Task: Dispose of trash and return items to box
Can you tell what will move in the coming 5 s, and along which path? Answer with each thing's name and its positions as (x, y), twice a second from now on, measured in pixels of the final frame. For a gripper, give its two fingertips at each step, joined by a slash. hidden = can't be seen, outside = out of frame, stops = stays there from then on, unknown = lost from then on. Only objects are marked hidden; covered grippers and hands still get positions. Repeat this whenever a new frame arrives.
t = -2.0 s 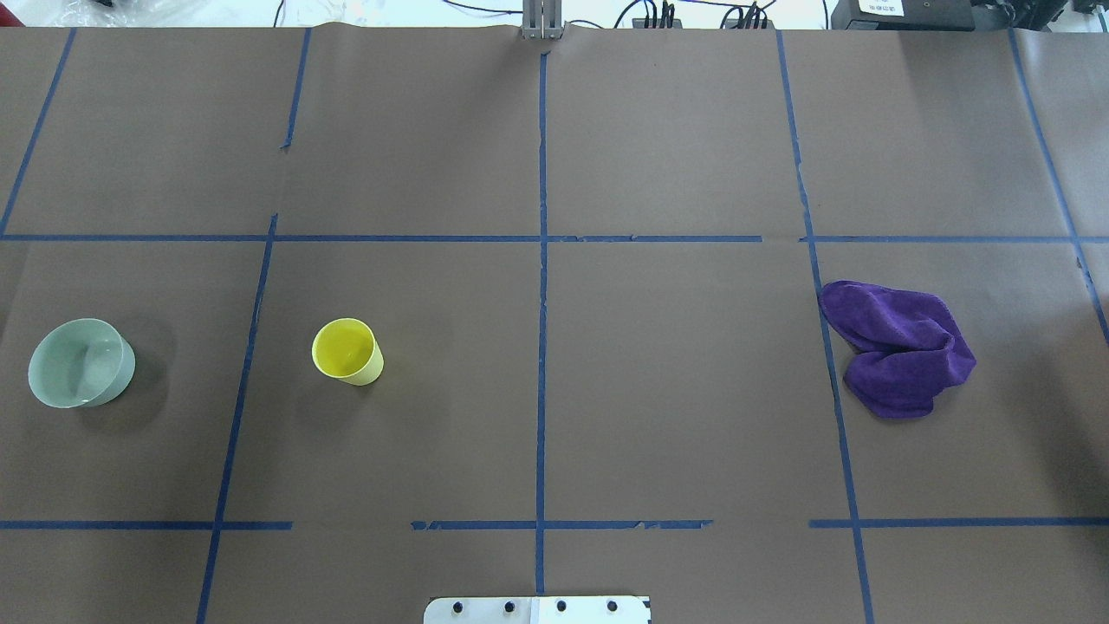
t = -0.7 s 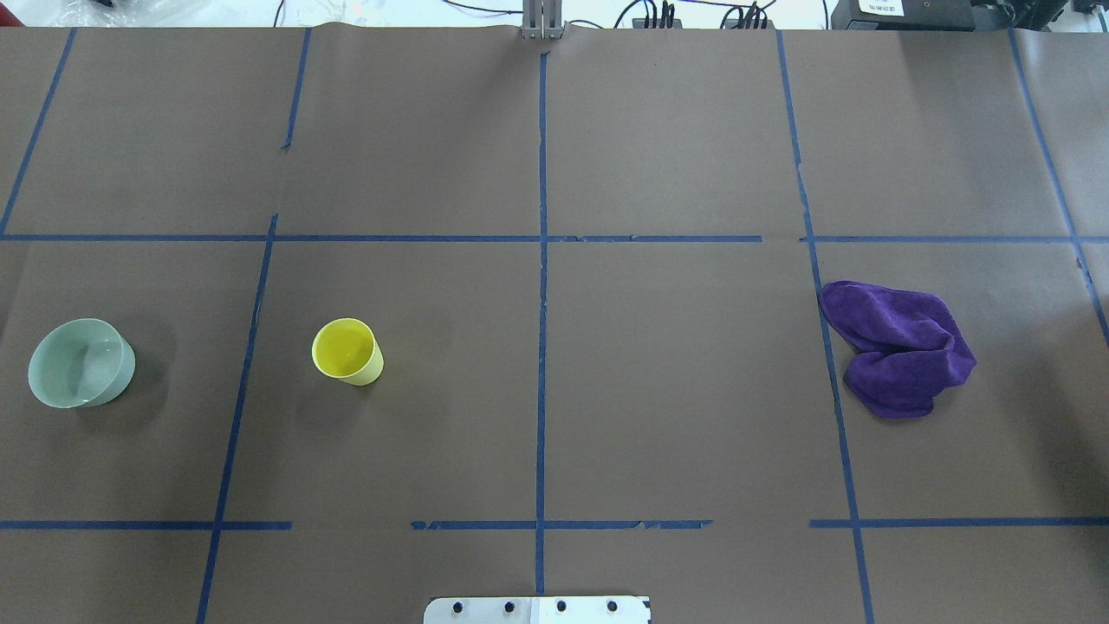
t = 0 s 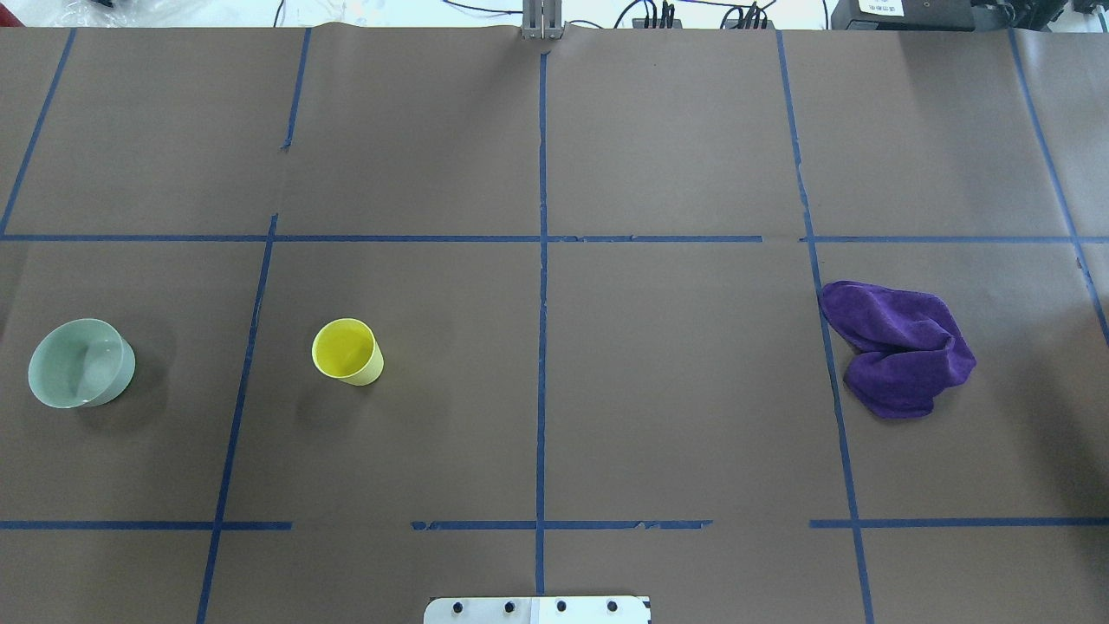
yellow cup: (348, 352) (348, 352) (348, 352) (348, 352) (348, 352) (349, 351) (350, 349) (218, 272) hidden hidden hidden
left gripper: outside (161, 301)/(156, 317) (292, 311)/(290, 326) (320, 321)/(316, 338) (349, 332)/(342, 351) (354, 337)/(344, 356) (352, 339)/(337, 360) (212, 269)/(200, 284) outside outside outside

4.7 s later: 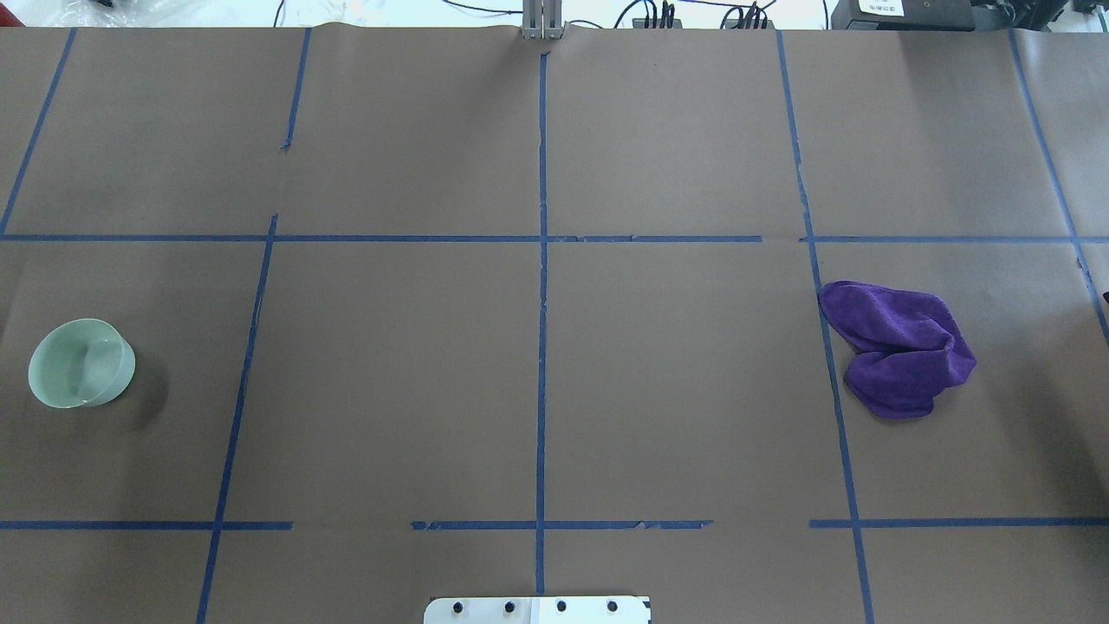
right gripper: outside outside outside (1099, 296)/(1105, 311) (1091, 298)/(1098, 314) (1069, 306)/(1077, 321) (1018, 324)/(1024, 340) (950, 338)/(953, 356) (916, 338)/(916, 358) (918, 339)/(918, 355) outside

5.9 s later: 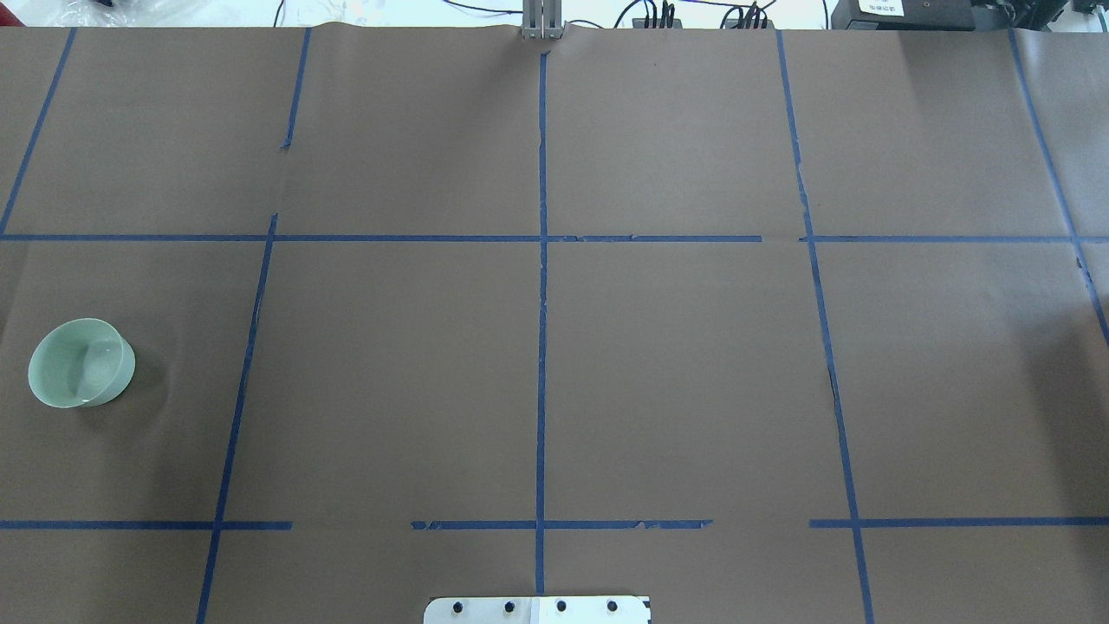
left gripper: outside outside outside (24, 322)/(19, 336) (42, 346)/(36, 362) (71, 370)/(66, 383) (81, 379)/(74, 391) (72, 367)/(65, 380) outside outside outside

